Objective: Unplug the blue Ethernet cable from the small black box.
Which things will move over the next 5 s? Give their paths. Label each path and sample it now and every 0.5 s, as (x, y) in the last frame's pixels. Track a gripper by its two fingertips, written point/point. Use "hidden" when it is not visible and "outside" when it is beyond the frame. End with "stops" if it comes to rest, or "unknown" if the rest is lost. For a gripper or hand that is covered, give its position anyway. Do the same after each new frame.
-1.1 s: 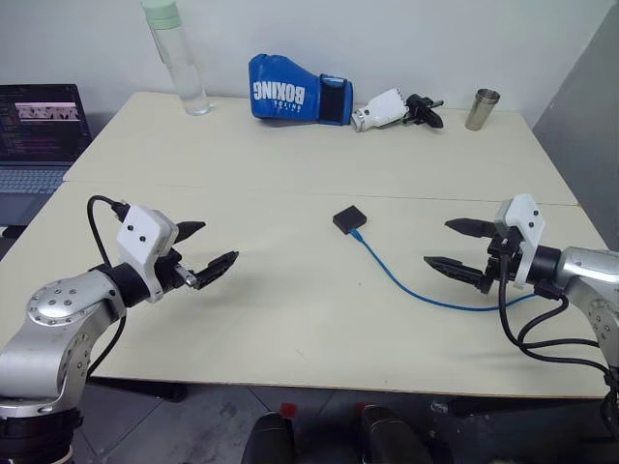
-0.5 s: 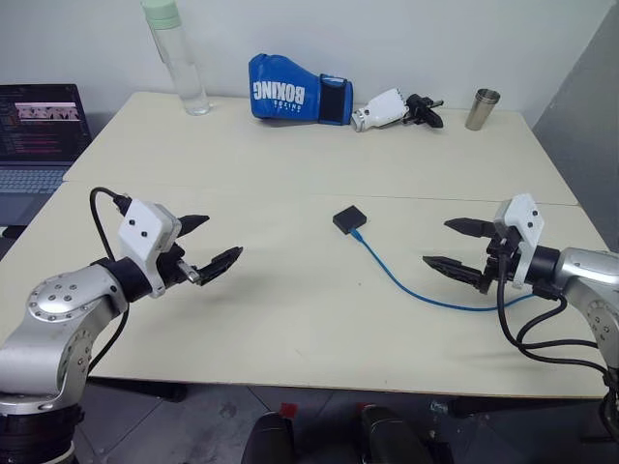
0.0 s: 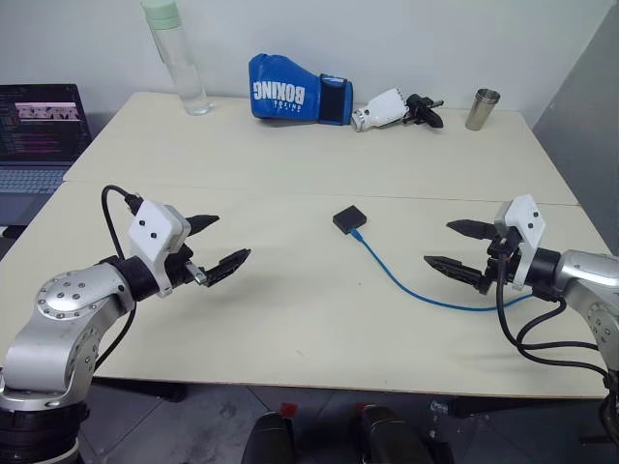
small black box: (349, 219) (349, 219) (349, 219) (339, 216) (321, 211) (287, 228) (282, 232) (283, 230) (290, 232) (296, 233) (298, 236)
blue Ethernet cable: (453, 306) (453, 306) (453, 306) (449, 302) (443, 296) (427, 287) (423, 285) (423, 285) (427, 286) stops
left gripper: (220, 218)/(251, 249) (248, 225)/(273, 261) (268, 233)/(289, 272) (267, 232)/(287, 266) (259, 229)/(280, 254) (265, 214)/(280, 225) (275, 228)/(289, 236) (279, 231)/(288, 238) (284, 231)/(292, 240) (290, 230)/(295, 243) (290, 233)/(294, 247)
right gripper: (446, 224)/(424, 257) (399, 227)/(373, 252) (366, 230)/(340, 249) (352, 225)/(333, 240) (338, 220)/(331, 231) (311, 231)/(311, 241) (307, 234)/(308, 245) (307, 233)/(307, 246) (311, 235)/(309, 252) (315, 237)/(310, 258) (315, 241)/(310, 262)

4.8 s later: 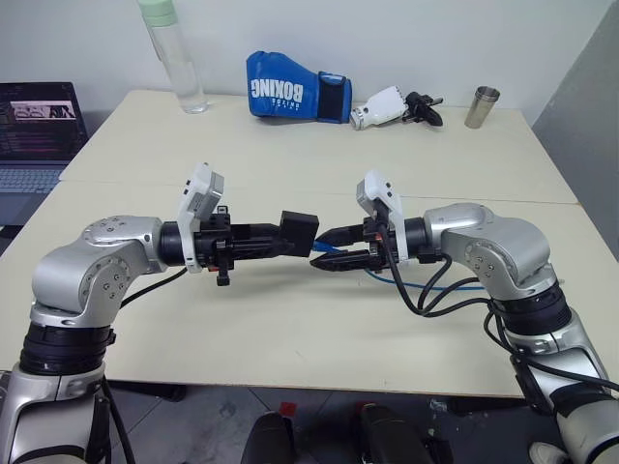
small black box: (298, 234) (297, 239) (299, 241) (299, 242) (291, 236) (282, 235) (270, 232) (257, 227) (244, 222) stops
blue Ethernet cable: (431, 287) (430, 288) (431, 290) (431, 291) (428, 291) (444, 294) (448, 294) stops
left gripper: (291, 231)/(295, 245) (289, 235)/(293, 249) (291, 237)/(295, 251) (291, 238)/(295, 253) (284, 233)/(288, 247) (275, 233)/(279, 247) (264, 230)/(271, 241) (251, 226)/(262, 234) (238, 221)/(253, 226) (217, 227)/(240, 237) (196, 229)/(219, 247)
right gripper: (315, 240)/(309, 262) (314, 243)/(311, 263) (314, 250)/(312, 257) (315, 252)/(313, 259) (339, 255)/(337, 261) (376, 219)/(373, 224) (365, 211)/(357, 223) (341, 213)/(328, 234) (317, 215)/(299, 245) (345, 216)/(329, 248) (380, 218)/(366, 252)

